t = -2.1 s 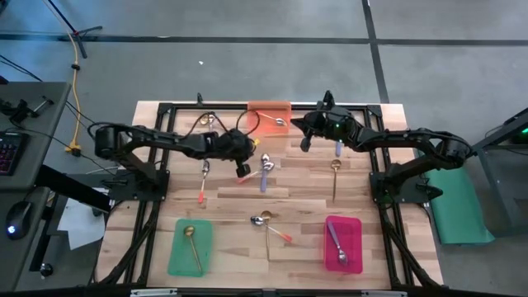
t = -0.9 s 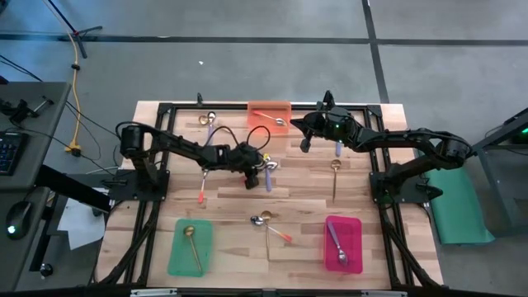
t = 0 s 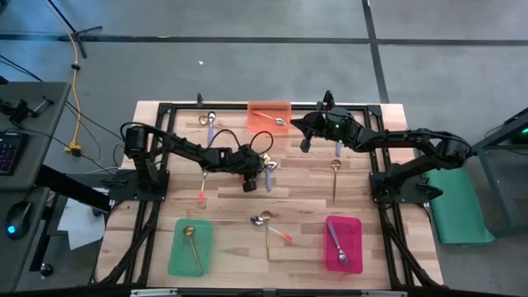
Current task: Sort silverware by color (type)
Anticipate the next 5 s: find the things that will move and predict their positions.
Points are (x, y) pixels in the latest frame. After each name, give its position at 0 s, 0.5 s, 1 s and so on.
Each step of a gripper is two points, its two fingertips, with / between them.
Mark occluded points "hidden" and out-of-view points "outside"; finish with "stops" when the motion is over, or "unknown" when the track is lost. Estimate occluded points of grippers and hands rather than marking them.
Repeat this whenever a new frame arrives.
orange-handled silver spoon: (260, 171) (259, 167) (265, 124) (266, 119) (266, 115) (267, 111) (266, 117) stops
robot's left gripper: (259, 168)/(260, 171) (258, 162)/(258, 162) (265, 122)/(265, 122) (267, 109)/(267, 109) (269, 111)/(269, 111) (268, 111)/(269, 112) (269, 109)/(269, 110) (267, 134)/(267, 134) (251, 168)/(251, 168) (245, 195)/(245, 195) (256, 211)/(255, 214)
robot's right gripper: (290, 122)/(290, 122) (290, 122)/(290, 122) (290, 122)/(290, 122) (290, 122)/(290, 122) (290, 122)/(290, 122) (290, 122)/(290, 122) (290, 122)/(290, 122) (291, 121)/(291, 121) (283, 152)/(283, 152) (285, 188)/(285, 187) (286, 200)/(288, 193)

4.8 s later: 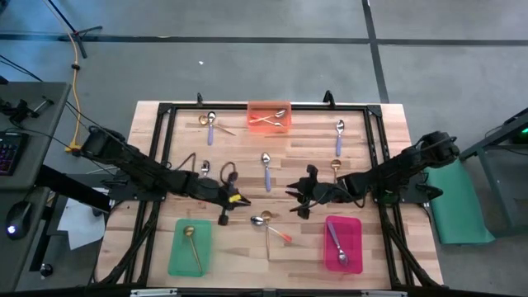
robot's left gripper: (251, 204)/(251, 205) (255, 210)/(254, 210) (253, 193)/(253, 193) (246, 151)/(246, 151) (234, 128)/(234, 128) (228, 121)/(228, 121) (226, 119)/(226, 119) (227, 122)/(227, 122) stops
robot's right gripper: (285, 192)/(286, 187) (287, 197)/(288, 191) (278, 168)/(280, 163) (276, 128)/(277, 126) (272, 116)/(273, 111) (277, 116)/(277, 113) (273, 120)/(274, 118) (273, 129)/(275, 124) (276, 126)/(276, 126) (272, 117)/(272, 117) (271, 116)/(272, 113)

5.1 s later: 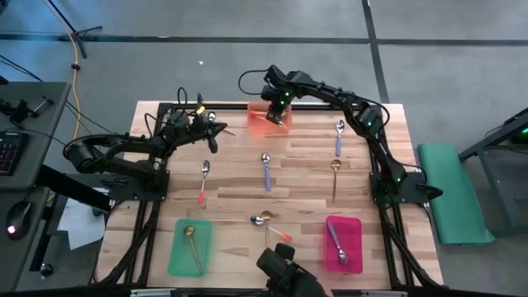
gold spoon: (214, 125) (214, 125) (214, 125) (214, 125) (214, 125) (214, 125) (214, 125) (214, 125) (214, 125) hidden (218, 143)
robot's left gripper: (227, 124)/(227, 124) (230, 129)/(230, 129) (235, 137)/(235, 137) (235, 135)/(235, 135) (225, 130)/(226, 132) (226, 129)/(226, 135) (227, 130)/(227, 136) (226, 134)/(226, 135) (228, 132)/(228, 132) (225, 136)/(225, 136) (223, 144)/(223, 146)
robot's right gripper: (270, 114)/(271, 111) (265, 118)/(265, 118) (292, 147)/(292, 147) (294, 155)/(294, 155) (286, 140)/(286, 140) (285, 139)/(285, 139) stops

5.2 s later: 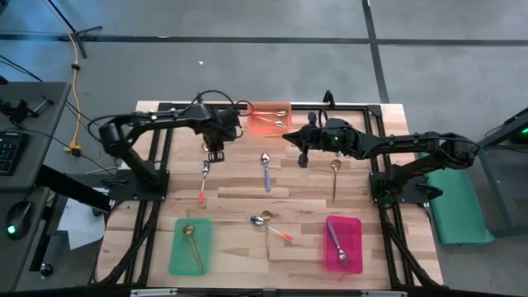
gold spoon: (218, 143) (218, 145) (219, 142) (219, 139) hidden hidden (189, 236) hidden hidden hidden (190, 242)
robot's left gripper: (218, 144)/(218, 148) (217, 142)/(217, 147) (217, 144)/(217, 146) (218, 143)/(218, 144) (208, 181)/(207, 181) (196, 217)/(195, 217) (190, 238)/(190, 238) (188, 236)/(188, 236) (190, 237)/(187, 238) (192, 226)/(191, 227) (227, 217)/(227, 217)

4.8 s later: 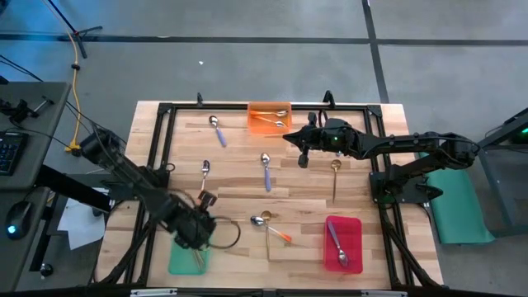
purple-handled silver spoon: (339, 138) (339, 138) (339, 138) hidden (339, 138) (339, 138) (339, 138) (338, 138) (335, 136) (335, 138) (340, 164)
robot's left gripper: (209, 219)/(209, 219) (246, 210)/(246, 210) (247, 190)/(247, 190) (240, 181)/(240, 181) (240, 178)/(240, 178) (240, 168)/(240, 168) stops
robot's right gripper: (283, 137)/(283, 137) (283, 137)/(283, 137) (284, 139)/(284, 139) (311, 135)/(311, 135) (332, 138)/(338, 136) (341, 132)/(347, 131) (333, 137)/(339, 136) (334, 138)/(340, 138) (334, 136)/(334, 136) (332, 132)/(332, 132) (337, 164)/(338, 164)

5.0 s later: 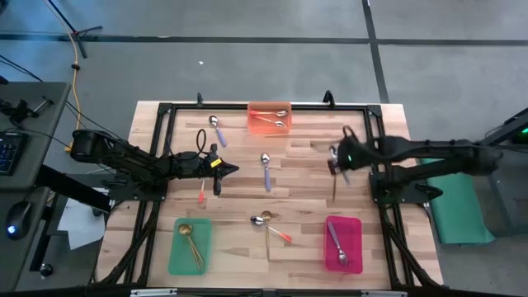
purple-handled silver spoon: (340, 164) (349, 215) (351, 239) (349, 244) stops
robot's right gripper: (337, 164)/(338, 164) (341, 211)/(341, 210) (344, 237)/(345, 237) (340, 241)/(341, 240) (338, 241)/(342, 239) (333, 227)/(335, 225) (290, 229)/(291, 226) (279, 234)/(282, 224) (270, 232)/(272, 223) (275, 228)/(276, 224) (276, 226)/(277, 222)

